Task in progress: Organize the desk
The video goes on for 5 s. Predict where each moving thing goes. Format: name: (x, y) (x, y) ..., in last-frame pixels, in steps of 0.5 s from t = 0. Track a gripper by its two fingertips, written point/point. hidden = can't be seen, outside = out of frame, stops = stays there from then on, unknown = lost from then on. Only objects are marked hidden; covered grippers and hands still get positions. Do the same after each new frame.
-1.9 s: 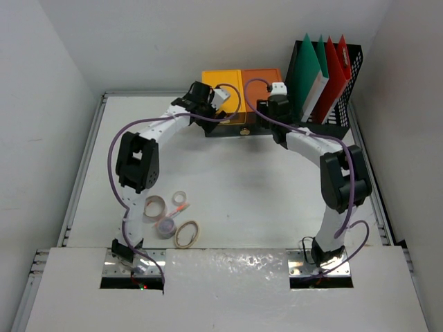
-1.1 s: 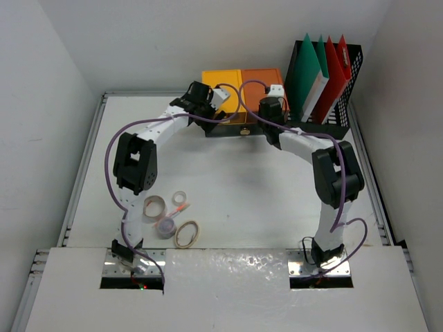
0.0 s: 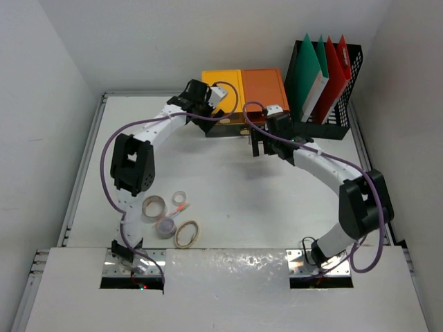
small jar of paper clips: (165, 228) (165, 228) (165, 228) (165, 228) (165, 228) hidden (159, 235) (159, 235) hidden hidden hidden
robot's left gripper: (194, 112)/(209, 127) (150, 107)/(173, 121) (94, 160)/(121, 163) (99, 166)/(125, 171) stops
robot's right gripper: (257, 148)/(280, 144) (236, 168)/(253, 156) (184, 203)/(194, 186) (174, 203)/(185, 187) (176, 203)/(187, 186) (167, 236)/(169, 213) (167, 236)/(170, 213) (161, 241)/(162, 218) (157, 242)/(158, 219) (154, 239)/(154, 224) (158, 237)/(158, 223)

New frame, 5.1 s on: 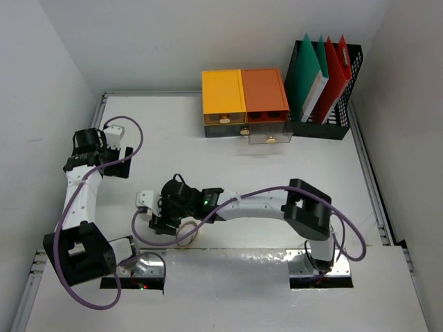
orange box's clear drawer: (269, 132) (269, 132) (269, 132) (269, 132) (269, 132) (269, 132) (269, 132) (269, 132) (268, 127) (267, 116) (267, 116)
robot's left gripper: (103, 166)/(128, 171) (105, 165)/(130, 170) (106, 165)/(130, 170) (107, 164)/(131, 169) (107, 164)/(131, 169) (105, 156)/(129, 161) (134, 125)/(156, 135) (174, 113)/(193, 125) (176, 117)/(194, 130) (173, 125)/(190, 138) (167, 127)/(185, 140)
robot's right gripper: (157, 229)/(158, 214) (195, 157)/(204, 146) (259, 110)/(273, 106) (262, 117)/(276, 114) (261, 125)/(274, 122) (257, 125)/(276, 120) (269, 110)/(281, 107) (274, 145)/(274, 145) (270, 137)/(270, 137) (266, 120)/(266, 120) (265, 125)/(270, 124)

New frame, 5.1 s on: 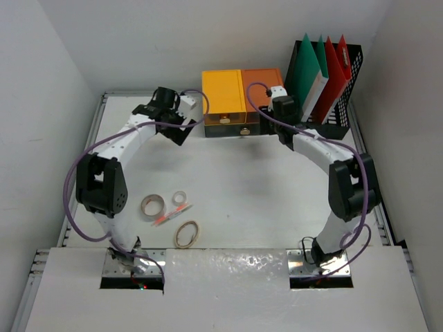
yellow box's clear drawer: (224, 118) (224, 118) (224, 118) (224, 118) (224, 119) (224, 125) (225, 133) stops
wide tape roll: (153, 207) (153, 207) (153, 207) (153, 207) (153, 207) (153, 207) (153, 207) (153, 207) (153, 207) (152, 205) (147, 199)
robot's left gripper: (163, 127)/(182, 141) (136, 140)/(156, 150) (138, 139)/(158, 149) (138, 140)/(158, 150) (138, 140)/(158, 150) (138, 141)/(158, 150) (138, 142)/(158, 152) (144, 143)/(159, 155) (172, 195)/(176, 205) (175, 207)/(177, 215) (175, 206)/(176, 212)
robot's right gripper: (261, 126)/(273, 124) (224, 123)/(239, 121) (214, 119)/(230, 117) (221, 119)/(231, 118) (221, 119)/(229, 119) (221, 132)/(230, 132) (222, 144)/(230, 143) (216, 163)/(236, 156) (257, 163)/(273, 160) (261, 166)/(278, 162) (263, 166)/(279, 162)

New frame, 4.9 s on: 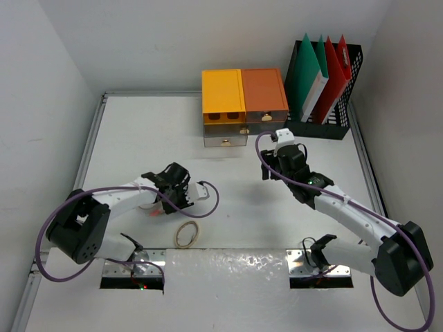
orange highlighter pen: (167, 209) (167, 209) (167, 209) (169, 204) (180, 188) (214, 132) (219, 96) (219, 102) (219, 125) (229, 137) (229, 138)
green pen: (173, 211) (174, 214) (176, 222) stops
robot's left gripper: (175, 206)/(176, 212) (174, 197)/(176, 203) (170, 207)/(172, 212) (173, 207)/(173, 208) (187, 183)/(187, 184) (219, 124)/(220, 124) (221, 83)/(222, 83) (226, 112)/(227, 113) (221, 123)/(222, 124) (219, 97)/(228, 105) (165, 174)/(171, 192)
robot's right gripper: (262, 166)/(279, 162) (263, 165)/(280, 161) (264, 165)/(281, 161) (265, 164)/(282, 160) (266, 164)/(283, 160) (265, 159)/(282, 155) (267, 160)/(284, 156) (269, 162)/(286, 157) (271, 162)/(289, 157) (272, 161)/(290, 156) (268, 164)/(286, 158)

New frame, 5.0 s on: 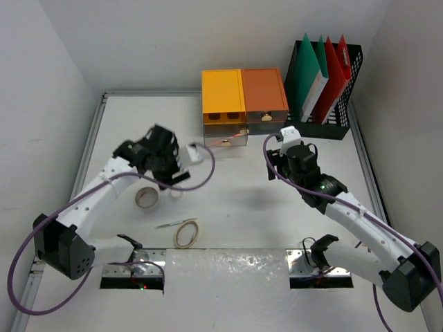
yellow box's clear drawer: (225, 135) (225, 135) (225, 135) (225, 135) (225, 135) (225, 135) (225, 135) (225, 135) (225, 130) (224, 121) (224, 118)
green pen: (176, 223) (176, 223) hidden hidden hidden hidden (228, 137) (227, 138) (227, 138) hidden hidden
robot's left gripper: (168, 166)/(174, 183) (168, 207)/(170, 225) (169, 221)/(169, 226) (190, 201)/(190, 203) (220, 118)/(221, 119) (224, 123)/(225, 124) (212, 123)/(219, 133) (202, 82)/(217, 92) (197, 92)/(210, 99) (200, 89)/(213, 97) (201, 90)/(214, 98)
robot's right gripper: (268, 163)/(286, 157) (268, 166)/(286, 160) (269, 167)/(288, 162) (270, 168)/(288, 162) (272, 168)/(290, 162) (276, 167)/(296, 161) (273, 168)/(297, 161) (261, 160)/(261, 160) (232, 147)/(232, 147) (228, 127)/(229, 126) (232, 130)/(238, 128)

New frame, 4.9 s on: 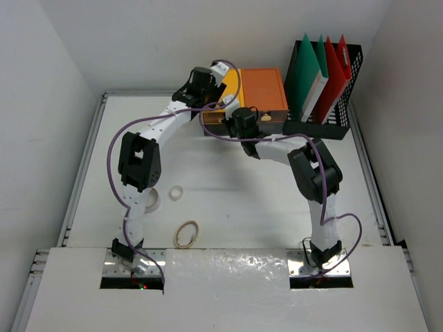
wide clear drawer: (244, 129) (244, 129) (244, 129) (244, 129) (245, 132) (247, 144) (248, 148) stops
wide tape roll: (147, 199) (147, 199) (147, 199) (147, 199) (147, 199) (147, 199) (147, 199) (147, 199) (147, 199) (148, 196) (183, 135)
robot's left gripper: (201, 90)/(214, 98) (202, 90)/(215, 98) (202, 89)/(215, 98) (203, 89)/(215, 98) (203, 89)/(215, 98) (202, 89)/(214, 97) (199, 88)/(216, 101) (169, 96)/(190, 111) (125, 179)/(143, 188) (140, 195)/(144, 197) (150, 138)/(151, 139)
robot's right gripper: (229, 123)/(230, 122) (236, 131)/(252, 129) (239, 131)/(253, 130) (241, 129)/(250, 129) (243, 133)/(250, 134) (244, 154)/(252, 153) (237, 166)/(254, 161) (234, 173)/(252, 163) (240, 182)/(257, 171) (243, 185)/(261, 174) (251, 181)/(271, 172)

